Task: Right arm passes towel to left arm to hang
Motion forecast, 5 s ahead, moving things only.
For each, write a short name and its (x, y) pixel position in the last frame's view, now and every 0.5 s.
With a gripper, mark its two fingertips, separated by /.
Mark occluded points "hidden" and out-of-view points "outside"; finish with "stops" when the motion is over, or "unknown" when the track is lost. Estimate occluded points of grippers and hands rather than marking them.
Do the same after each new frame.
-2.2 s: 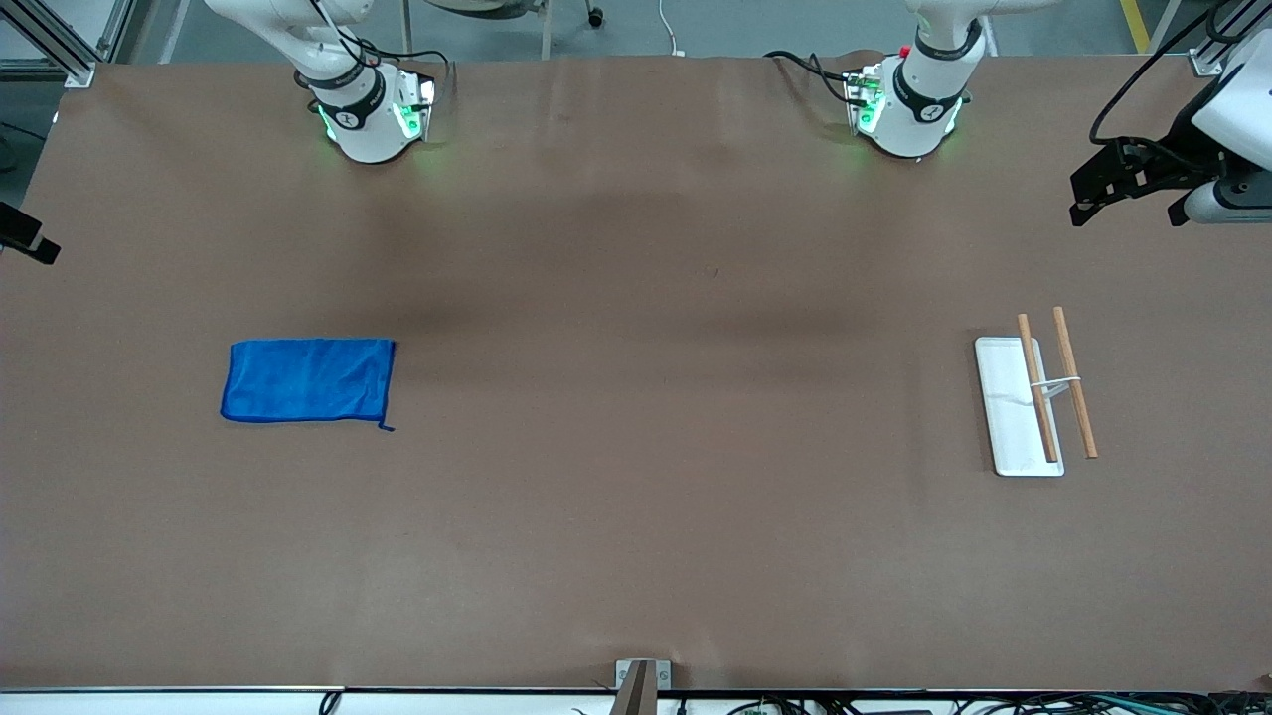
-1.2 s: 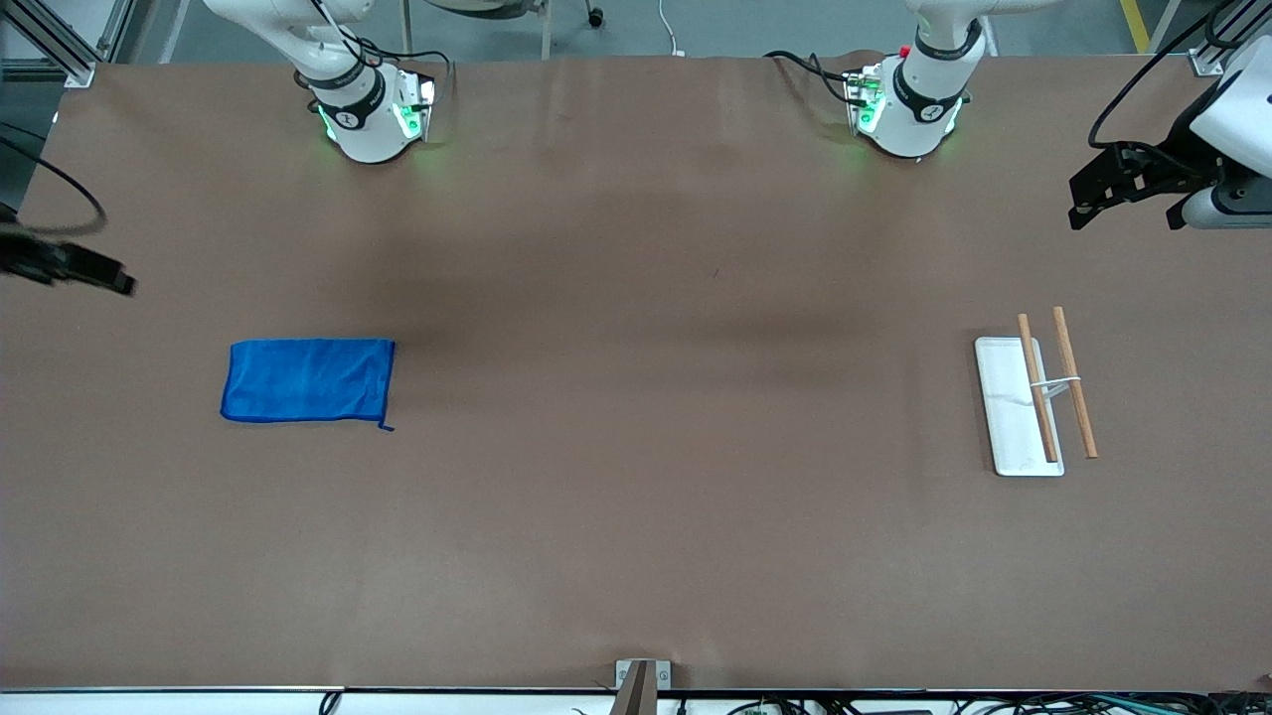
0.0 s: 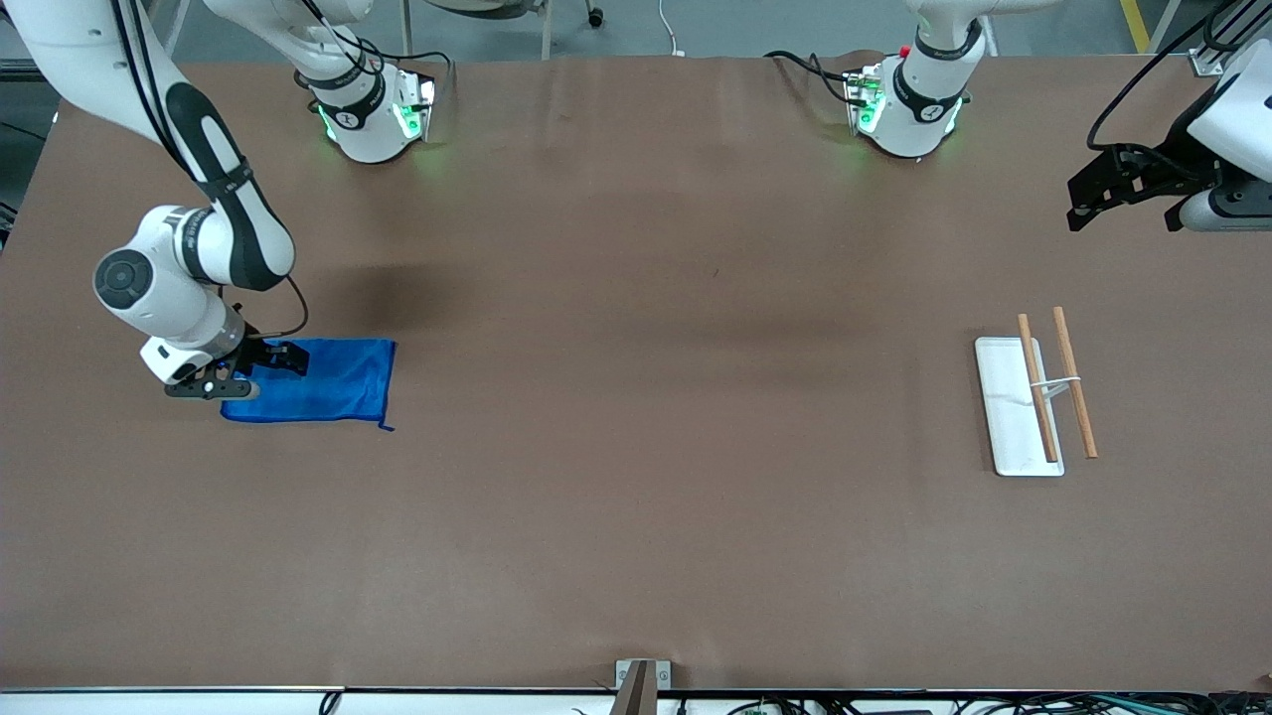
blue towel: (308, 381) (308, 381) (311, 376) (299, 369) (323, 365) (425, 359) (522, 329) (619, 299) (704, 270) (719, 260) (718, 263)
robot's left gripper: (1075, 224)/(1164, 224) (1074, 224)/(1164, 224) (1074, 224)/(1164, 224) (1075, 224)/(1164, 224) (1055, 220)/(1139, 224) (968, 271)/(1021, 280) (902, 350)/(898, 363) (811, 355)/(783, 365) (753, 351)/(717, 354) (736, 335)/(699, 335) (755, 321)/(715, 317)
robot's right gripper: (248, 370)/(299, 370) (263, 373)/(308, 372) (282, 370)/(295, 369) (260, 354)/(265, 354) (270, 356)/(276, 355) (406, 352)/(410, 351) (536, 339)/(539, 338) (634, 294)/(637, 292) (687, 254)/(689, 252) (703, 246)/(705, 244) (703, 248)/(705, 246)

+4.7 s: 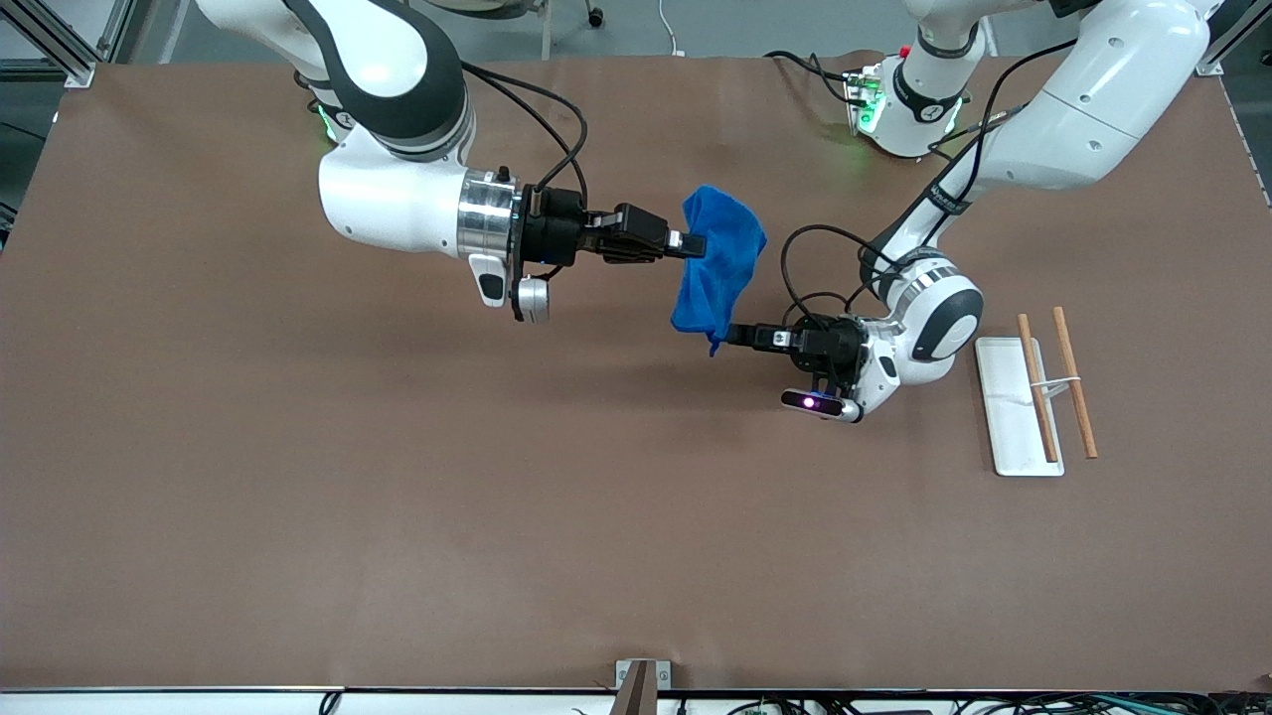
blue towel: (718, 262) (719, 264) (725, 267) (729, 271) (728, 339) (856, 409) (950, 418) (1018, 406) (1065, 389) (1090, 386) (1057, 385)
robot's left gripper: (753, 334)/(713, 330) (753, 305)/(721, 304) (768, 296)/(746, 296) (757, 296)/(756, 296) (795, 368)/(794, 368) (885, 388)/(885, 388) (994, 383)/(994, 383) (1088, 377)/(1089, 376) (1158, 367)/(1159, 367) (1190, 368)/(1191, 368) (1161, 375)/(1173, 372)
robot's right gripper: (703, 248)/(704, 246) (703, 248)/(705, 246) (703, 248)/(705, 246) (703, 248)/(705, 246) (695, 259)/(701, 253) (559, 316)/(592, 306) (328, 367)/(381, 364) (148, 357)/(213, 366) (47, 275)/(121, 285) (14, 266)/(89, 277) (13, 267)/(88, 277)

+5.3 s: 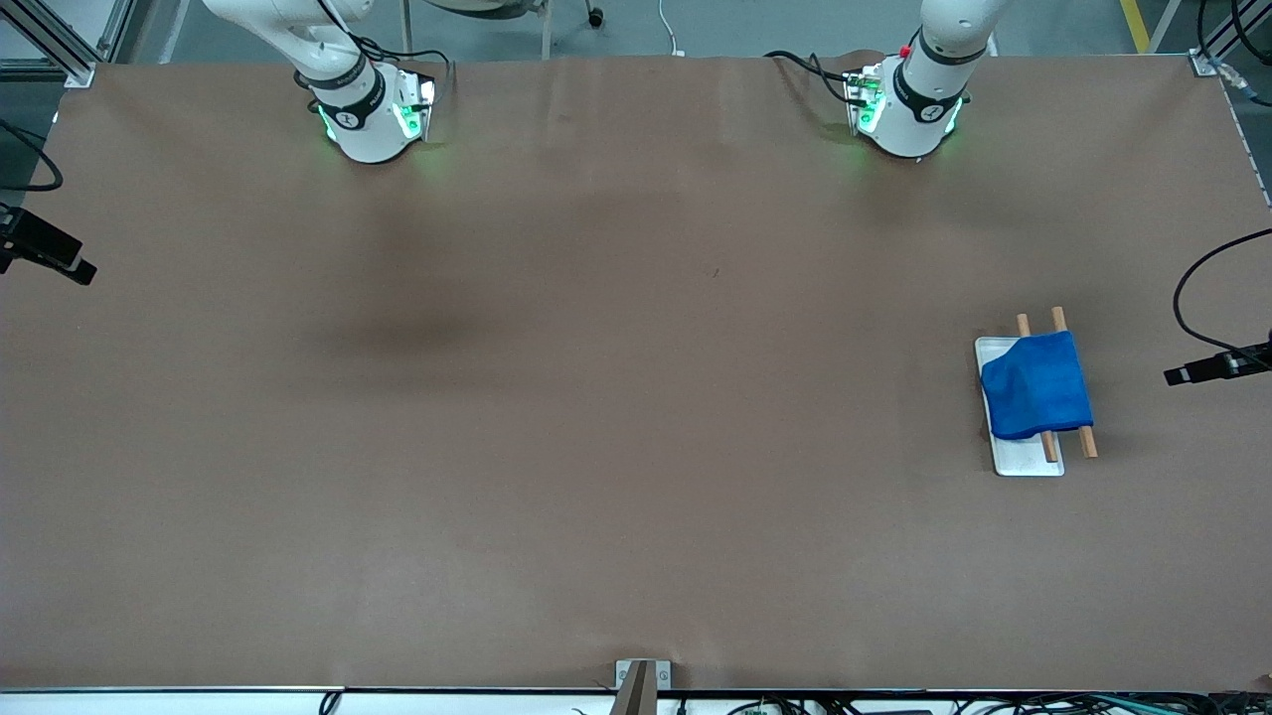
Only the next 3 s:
robot's left gripper: (1171, 379)/(1200, 373) (1181, 381)/(1229, 363) (1158, 318)/(1225, 301) (1152, 264)/(1233, 253) (1096, 235)/(1183, 227) (1079, 215)/(1167, 208) (1081, 212)/(1170, 210)

